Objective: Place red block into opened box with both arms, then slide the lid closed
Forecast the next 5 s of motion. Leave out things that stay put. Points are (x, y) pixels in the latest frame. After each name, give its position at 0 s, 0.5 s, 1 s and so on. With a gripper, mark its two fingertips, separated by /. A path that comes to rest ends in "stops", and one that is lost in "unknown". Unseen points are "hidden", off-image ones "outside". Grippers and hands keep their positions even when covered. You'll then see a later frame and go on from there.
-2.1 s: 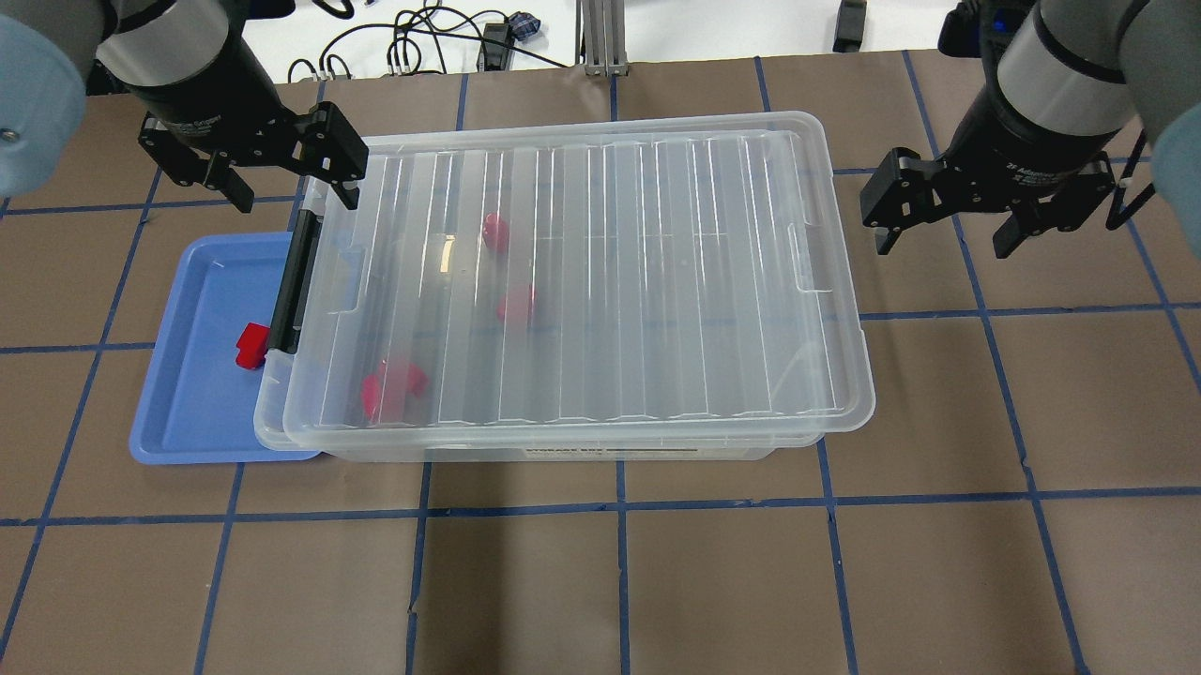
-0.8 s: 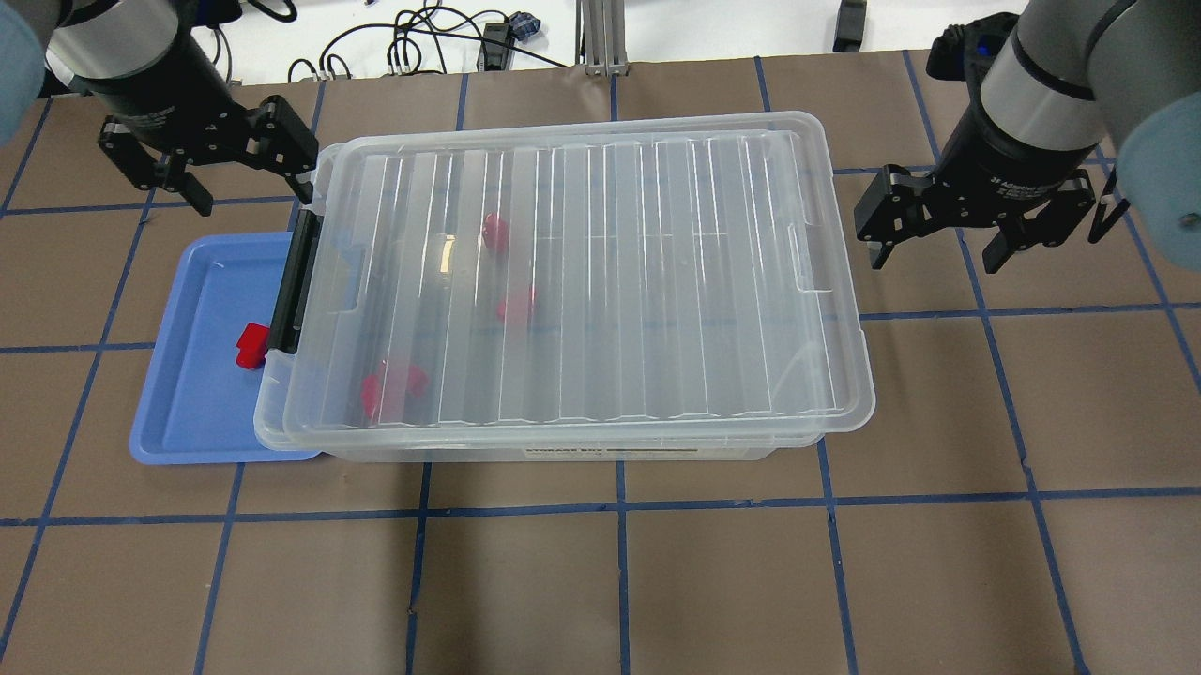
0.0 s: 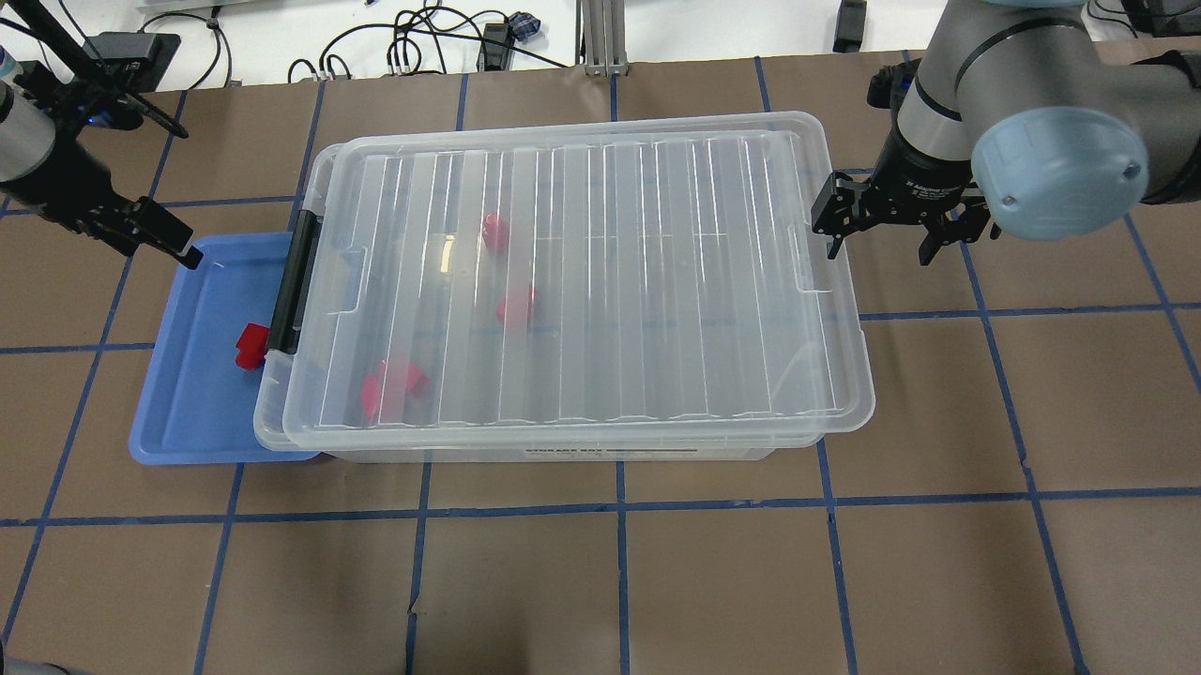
red block: (253, 345) (253, 345) (253, 345) (253, 347) (253, 349) (251, 344) (236, 301) (245, 232) (318, 246) (381, 284) (403, 300)
clear ribbed plastic lid: (580, 277) (580, 277) (580, 277) (589, 277) (631, 274) (663, 274) (686, 272) (722, 270) (738, 270) (746, 270) (749, 270)
robot's left gripper: (135, 249)/(196, 260) (162, 282)/(213, 297) (198, 308)/(249, 328) (220, 325)/(270, 343) (229, 336)/(276, 350) (245, 337)/(264, 343) (206, 283)/(227, 288) (235, 227)/(261, 229) (332, 250)/(360, 249) (375, 281)/(402, 278) (405, 299)/(431, 295)
robot's right gripper: (832, 253)/(918, 259) (827, 254)/(911, 260) (827, 257)/(910, 263) (838, 257)/(921, 262) (874, 252)/(958, 257) (908, 249)/(993, 251) (942, 246)/(1027, 245) (971, 248)/(1057, 244) (987, 248)/(1072, 239) (995, 249)/(1080, 240) (1003, 244)/(1089, 235)

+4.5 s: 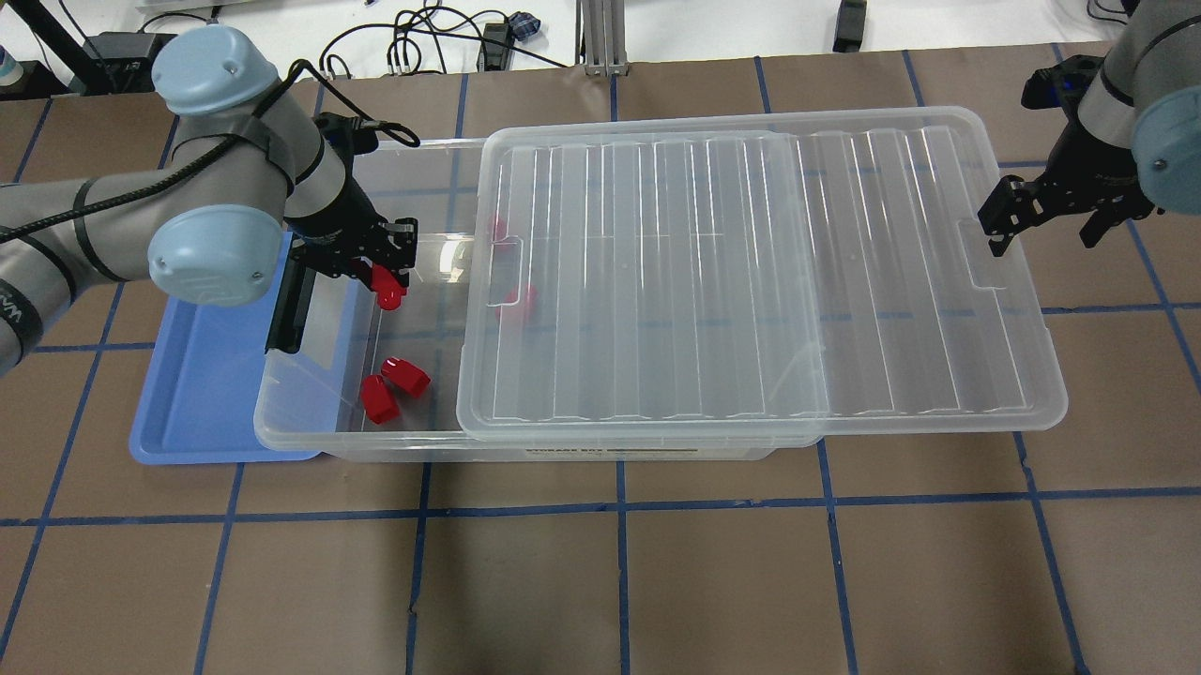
red block: (387, 287) (404, 301) (420, 316) (422, 330) (424, 341) stops
clear ribbed plastic lid: (747, 270) (749, 270) (751, 270) (751, 270) (751, 270) (751, 270) (751, 270) (751, 270) (751, 270) (735, 272) (675, 272)
robot's left gripper: (378, 283)/(404, 280) (407, 300)/(433, 297) (412, 313)/(437, 311) (411, 330)/(435, 329) (387, 319)/(429, 317) (354, 275)/(424, 271) (329, 204)/(414, 198) (285, 171)/(385, 166) (279, 196)/(373, 201) (282, 215)/(376, 222) (278, 216)/(373, 222)
robot's right gripper: (996, 249)/(1081, 241) (1003, 242)/(1090, 234) (1029, 197)/(1125, 188) (1031, 193)/(1127, 183) (1034, 195)/(1130, 184) (1036, 199)/(1131, 188) (1041, 210)/(1133, 201) (1046, 224)/(1138, 215) (1031, 239)/(1119, 230) (1011, 249)/(1097, 239) (949, 247)/(1033, 234)

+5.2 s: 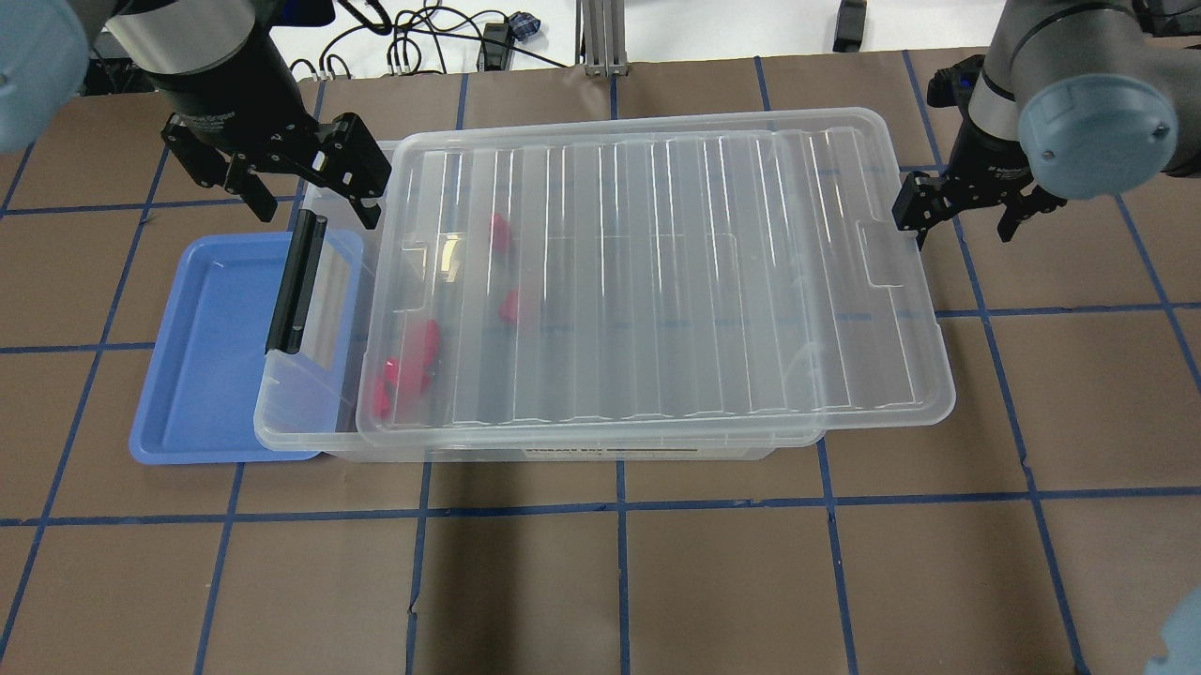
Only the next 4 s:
clear ribbed plastic lid: (647, 272) (625, 273) (608, 275) (599, 277) (587, 277) stops
robot's left gripper: (276, 215)/(371, 221) (275, 217)/(370, 223) (274, 204)/(369, 209) (258, 203)/(353, 206) (249, 201)/(345, 206) stops
robot's right gripper: (920, 246)/(1003, 236) (881, 246)/(962, 240) (873, 240)/(955, 234) (863, 241)/(945, 233) (858, 241)/(940, 234) (848, 233)/(931, 228) (862, 201)/(951, 196) (858, 205)/(954, 208) (875, 207)/(980, 211)

